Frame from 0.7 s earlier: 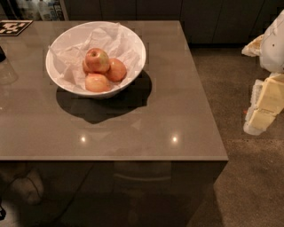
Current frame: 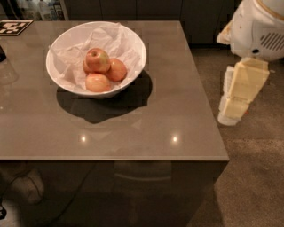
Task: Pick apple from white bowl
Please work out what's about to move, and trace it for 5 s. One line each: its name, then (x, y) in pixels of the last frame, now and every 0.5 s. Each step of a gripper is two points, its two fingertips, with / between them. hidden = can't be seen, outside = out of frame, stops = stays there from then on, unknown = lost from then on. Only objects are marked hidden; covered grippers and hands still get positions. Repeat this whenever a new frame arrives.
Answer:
robot gripper: (228, 122)/(219, 40) (197, 111)/(189, 30) (171, 101)/(165, 21) (141, 86)/(136, 11) (115, 74)/(111, 4) (98, 67)/(97, 3) (92, 61)/(95, 8) (91, 59)/(96, 13) (95, 61)/(101, 19) (97, 66)/(103, 26) (96, 71)/(101, 32)

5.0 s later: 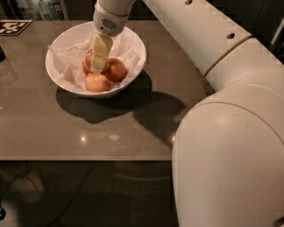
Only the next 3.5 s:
red-yellow apple: (97, 60) (97, 60) (97, 60) (97, 61) (97, 58) (97, 54) (96, 49) (87, 31)
robot gripper: (96, 71)/(101, 32) (95, 75)/(101, 36) (93, 78)/(100, 41) (93, 75)/(99, 49) (92, 71)/(98, 50) (93, 66)/(98, 45) (93, 61)/(99, 41) (84, 45)/(90, 23)

